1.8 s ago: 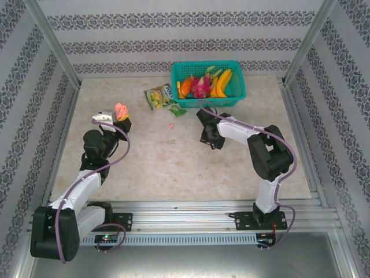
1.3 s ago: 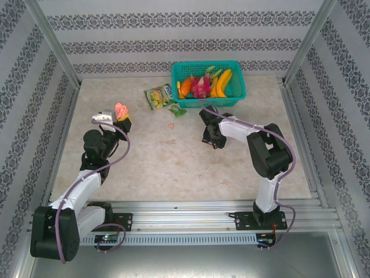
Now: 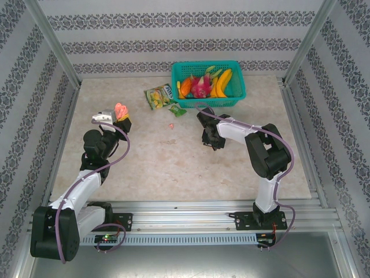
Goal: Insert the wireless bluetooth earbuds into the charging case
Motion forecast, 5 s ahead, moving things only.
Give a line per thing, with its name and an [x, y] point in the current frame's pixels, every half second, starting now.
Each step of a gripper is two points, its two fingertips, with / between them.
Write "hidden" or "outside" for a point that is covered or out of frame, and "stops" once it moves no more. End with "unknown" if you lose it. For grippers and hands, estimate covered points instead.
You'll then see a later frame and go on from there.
pink charging case: [121, 111] [123, 111] [126, 113] [137, 114] [155, 111] [166, 108] [175, 104] [181, 102] stops
robot's left gripper: [124, 114]/[128, 115] [126, 115]/[130, 116] [129, 117]/[133, 118] [141, 119]/[145, 121] [158, 115]/[161, 117] [170, 109]/[174, 112] [178, 107]/[181, 111] [183, 106]/[186, 110] [185, 108]/[188, 112] stops
robot's right gripper: [210, 144]/[215, 145] [209, 144]/[215, 145] [207, 141]/[212, 142] [204, 127]/[209, 128] [201, 107]/[206, 108] [201, 92]/[205, 93] [187, 94]/[191, 93] [182, 96]/[185, 95] [181, 97]/[184, 97] [185, 101]/[187, 100] [186, 103]/[188, 102]

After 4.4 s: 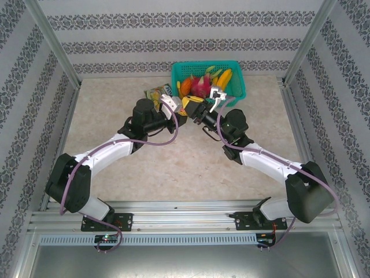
pink charging case: [182, 103] [183, 102] [183, 101] [182, 100] [182, 101] [182, 101] [182, 101] [182, 101] hidden [185, 108] [189, 115]
robot's left gripper: [187, 110]/[190, 113] [187, 107]/[190, 111] [187, 107]/[190, 110] [186, 105]/[189, 109] [185, 109]/[188, 113] [185, 109]/[188, 112] [184, 109]/[187, 113] [184, 109]/[187, 112] [184, 111]/[187, 114] [188, 112]/[190, 116] [194, 119]/[196, 123]
robot's right gripper: [183, 99]/[186, 98] [186, 103]/[188, 101] [185, 102]/[187, 101] [182, 101]/[185, 100] [180, 105]/[183, 104] [178, 104]/[182, 103] [177, 105]/[181, 103] [176, 105]/[182, 103] [177, 105]/[185, 103] [181, 102]/[188, 102] [200, 94]/[207, 95]

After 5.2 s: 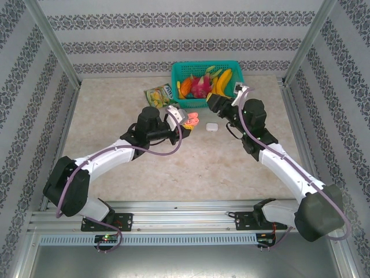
pink charging case: [191, 119] [171, 117] [150, 116] [139, 115] [133, 115] [131, 115] [131, 115] [131, 115] [131, 115] [133, 117] [143, 113]
pink earbud: [195, 121] [174, 119] [153, 116] [142, 115] [136, 115] [134, 115] [134, 115] [134, 115] [134, 115] [137, 117] [146, 113]
robot's left gripper: [191, 123]/[194, 127] [175, 123]/[178, 127] [150, 121]/[154, 123] [137, 120]/[141, 122] [133, 120]/[138, 121] [131, 119]/[136, 121] [131, 120]/[136, 122] [131, 120]/[136, 122] [132, 120]/[136, 122] [133, 121]/[137, 122] [142, 121]/[146, 123]
robot's right gripper: [209, 95]/[216, 96] [206, 108]/[213, 111] [174, 121]/[183, 121] [168, 124]/[178, 123] [167, 125]/[176, 123] [169, 126]/[177, 125] [169, 126]/[176, 125] [170, 126]/[175, 125] [173, 136]/[178, 134] [177, 141]/[182, 139] [180, 108]/[186, 107]

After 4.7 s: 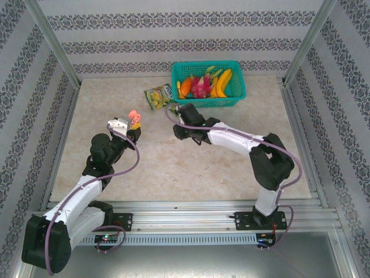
pink charging case: [134, 117] [148, 111] [166, 102] [178, 95] [182, 92] [184, 90] [186, 89] stops
pink earbud: [138, 117] [152, 111] [170, 102] [182, 96] [185, 92] [188, 90] [189, 90] stops
pink earbud: hidden hidden [191, 81] [190, 82] [189, 83] [192, 80] [192, 80] [191, 80] [191, 82] [189, 84] [186, 88]
robot's left gripper: [135, 121]/[139, 123] [147, 118]/[150, 120] [168, 108]/[171, 111] [183, 99]/[186, 102] [184, 99]/[187, 102] [188, 96]/[191, 99] [191, 94]/[193, 97] stops
robot's right gripper: [177, 130]/[182, 129] [183, 95]/[188, 94] [187, 83]/[192, 81] [185, 88]/[188, 85] [188, 85]/[191, 82] [192, 81]/[195, 78] [192, 79]/[195, 76] [192, 80]/[195, 77] [193, 81]/[196, 78] [193, 83]/[195, 80] [190, 84]/[194, 81]

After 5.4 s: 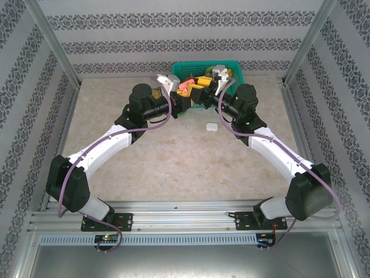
pink charging case: [187, 87] [188, 94] [192, 100] [191, 112] [191, 115] [192, 116] [194, 119] [194, 122] [196, 128] [196, 135] [192, 136]
pink earbud: hidden hidden [196, 101] [195, 113] [195, 117] [196, 118] [197, 120] hidden hidden hidden hidden
pink earbud: [185, 90] [185, 97] [189, 102] [189, 115] [189, 118] [189, 119] [191, 120] hidden hidden hidden hidden
robot's left gripper: [192, 94]/[195, 97] [195, 100]/[198, 102] [195, 104]/[198, 107] [193, 117]/[195, 121] [192, 119]/[194, 123] [193, 119]/[194, 124] [194, 122]/[196, 126] [194, 123]/[196, 126] [196, 133]/[198, 134] [194, 140]/[197, 140] [187, 139]/[199, 137]
robot's right gripper: [188, 86]/[194, 81] [186, 85]/[194, 80] [192, 78]/[200, 75] [203, 78]/[211, 80] [200, 93]/[207, 96] [189, 97]/[197, 99] [187, 110]/[194, 110] [210, 110]/[218, 112] [219, 124]/[226, 127] stops

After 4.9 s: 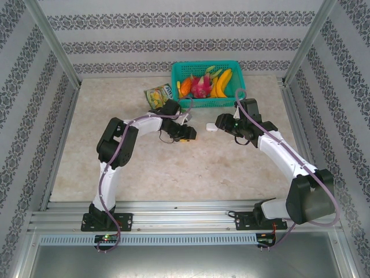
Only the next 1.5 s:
robot's left gripper: [189, 141]/[195, 139] [164, 132]/[178, 129] [128, 120]/[147, 123] [113, 135]/[133, 137]
robot's right gripper: [218, 122]/[226, 126] [221, 118]/[237, 125] [240, 120]/[261, 125] [244, 126]/[264, 129]

